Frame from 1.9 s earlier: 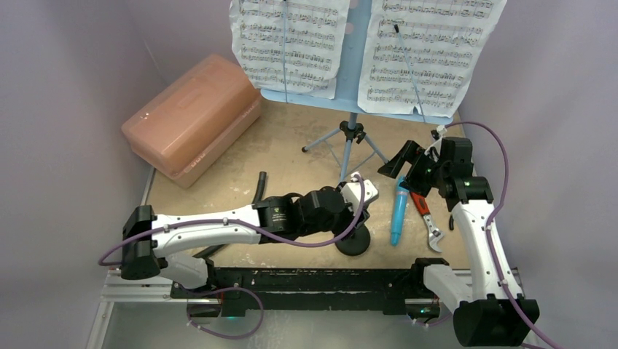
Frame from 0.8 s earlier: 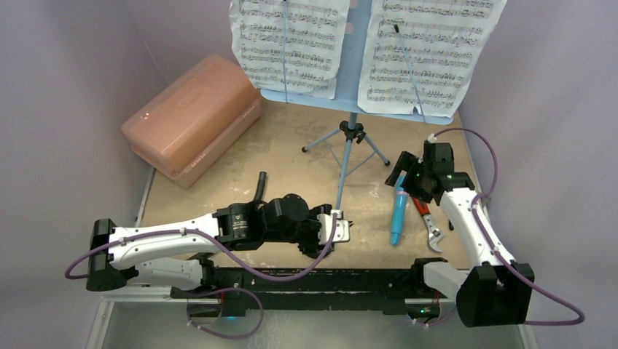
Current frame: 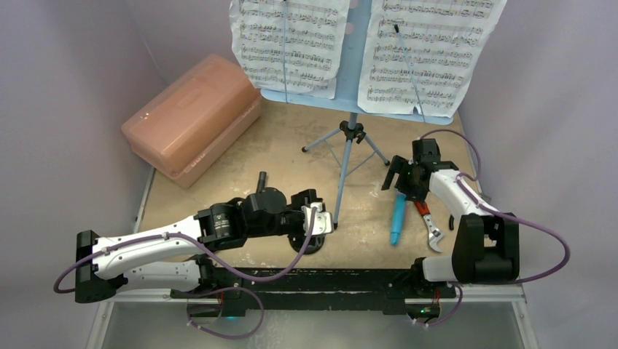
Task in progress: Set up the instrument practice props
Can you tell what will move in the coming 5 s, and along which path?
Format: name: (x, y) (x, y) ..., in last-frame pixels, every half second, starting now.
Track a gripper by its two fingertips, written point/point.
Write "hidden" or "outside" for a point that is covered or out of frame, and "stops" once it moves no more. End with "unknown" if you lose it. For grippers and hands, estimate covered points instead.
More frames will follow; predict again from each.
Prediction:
blue toy microphone: (399, 211) (399, 211) (399, 211) (400, 207) (400, 191) (407, 183) (402, 184) (400, 186) stops
left gripper: (323, 229)/(315, 191) (326, 220)/(306, 172) (329, 199)/(295, 159) (332, 190)/(290, 154) (345, 190)/(304, 150) (363, 193)/(331, 156) (386, 208)/(372, 183) (393, 213)/(385, 194) (391, 214)/(385, 198) (388, 214)/(384, 202) (387, 212)/(380, 195)
right gripper: (382, 189)/(408, 195) (384, 188)/(408, 195) (389, 190)/(408, 195) (393, 187)/(409, 191) (399, 170)/(413, 178) (401, 168)/(419, 171) (395, 176)/(418, 173) (390, 181)/(416, 174) (385, 186)/(414, 175) stops

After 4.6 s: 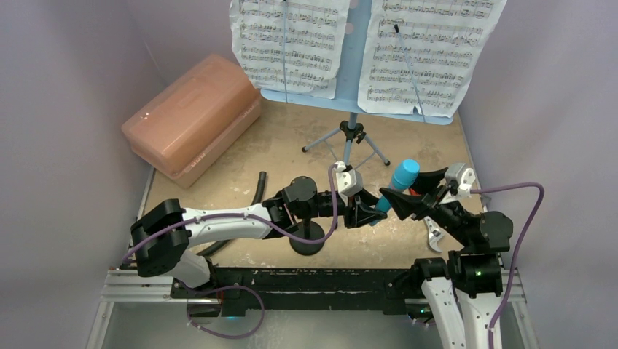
blue toy microphone: (396, 190) (397, 189) (398, 187) (394, 184) (388, 180) (382, 175) (375, 172) (365, 171) (360, 174) (357, 178) (354, 180)
left gripper: (388, 214)/(384, 202) (387, 212)/(379, 192) (385, 210)/(374, 181) (366, 206)/(350, 173) (340, 202)/(317, 165) (326, 201)/(299, 160) (326, 201)/(301, 161) (325, 201)/(301, 164) (321, 204)/(303, 174) (315, 211)/(309, 190) (316, 210)/(311, 193)
right gripper: (380, 190)/(411, 176) (382, 187)/(412, 175) (384, 184)/(412, 174) (382, 180)/(409, 170) (378, 175)/(404, 165) (373, 169)/(399, 160) (366, 165)/(392, 157) (356, 165)/(381, 156) (349, 169)/(375, 158) (345, 174)/(371, 161) (344, 178)/(369, 164)

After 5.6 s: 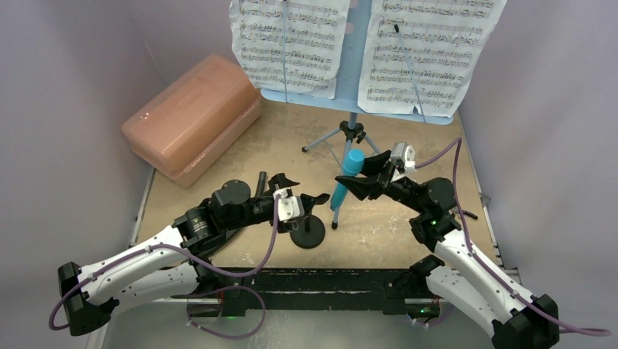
blue toy microphone: (347, 178) (348, 174) (346, 174) (340, 174) (340, 176) (344, 171) (342, 169) (337, 170) (333, 172) stops
left gripper: (315, 210)/(298, 182) (317, 210)/(306, 185) (317, 205)/(313, 195) (317, 205)/(313, 195) (317, 205)/(313, 195) (318, 205)/(314, 195) (318, 205)/(314, 194) (317, 204)/(306, 188) (316, 204)/(297, 182) (311, 197)/(286, 172) (307, 185)/(277, 165)
right gripper: (336, 177)/(360, 162) (336, 173)/(360, 159) (334, 173)/(359, 158) (327, 176)/(351, 160) (326, 177)/(352, 164) (329, 171)/(355, 160) (327, 168)/(354, 159) (322, 171)/(348, 160) (317, 175)/(343, 162) (315, 182)/(341, 162) (319, 188)/(342, 164)

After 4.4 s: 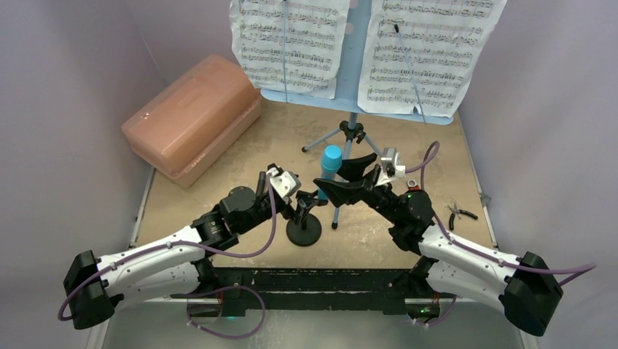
left gripper: (312, 201)/(288, 174) (308, 188)/(279, 167) (304, 176)/(271, 161) (293, 171)/(270, 161) (277, 164)/(259, 154) (260, 158)/(240, 146) (251, 162)/(224, 153) (240, 169)/(196, 166) (238, 171)/(191, 171) (236, 164)/(191, 165) (235, 160)/(190, 162)
right gripper: (314, 180)/(341, 162) (318, 186)/(342, 164) (321, 192)/(343, 166) (334, 198)/(353, 173) (344, 197)/(364, 177) (350, 188)/(375, 177) (359, 183)/(382, 173) (378, 181)/(388, 164) (387, 181)/(392, 162) (389, 179)/(394, 160) (389, 174)/(393, 155)

